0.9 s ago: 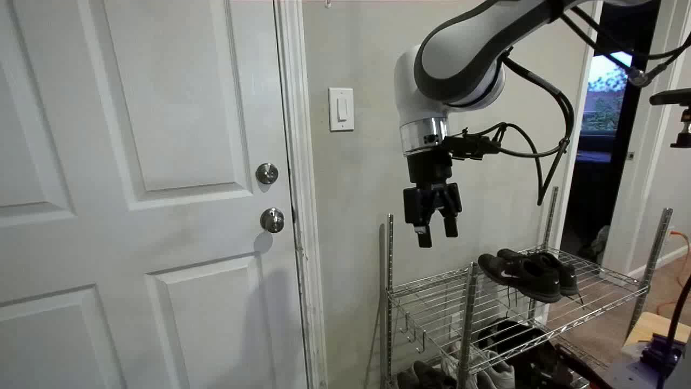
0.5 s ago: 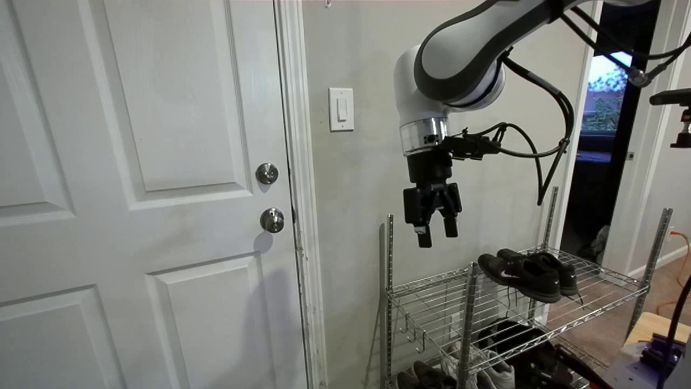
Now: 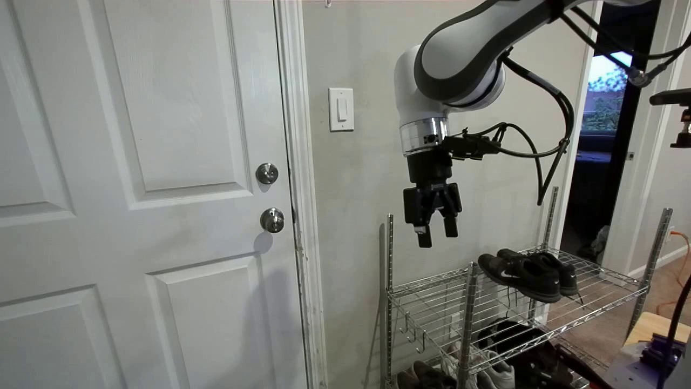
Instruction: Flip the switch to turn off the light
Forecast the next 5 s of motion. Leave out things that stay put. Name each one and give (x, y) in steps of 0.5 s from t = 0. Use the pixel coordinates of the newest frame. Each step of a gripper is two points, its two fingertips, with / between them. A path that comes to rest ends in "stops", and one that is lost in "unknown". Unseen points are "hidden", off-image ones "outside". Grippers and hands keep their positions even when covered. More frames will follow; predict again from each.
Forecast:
gripper: (452, 237)/(427, 246) (452, 237)/(427, 246) (426, 238)/(411, 244) (365, 216)/(362, 217) (349, 192)/(348, 192) (360, 158)/(359, 157) (360, 156)/(358, 156) (362, 135)/(361, 134) (354, 127)/(352, 127) (345, 121)/(344, 120) (342, 128)/(341, 128)

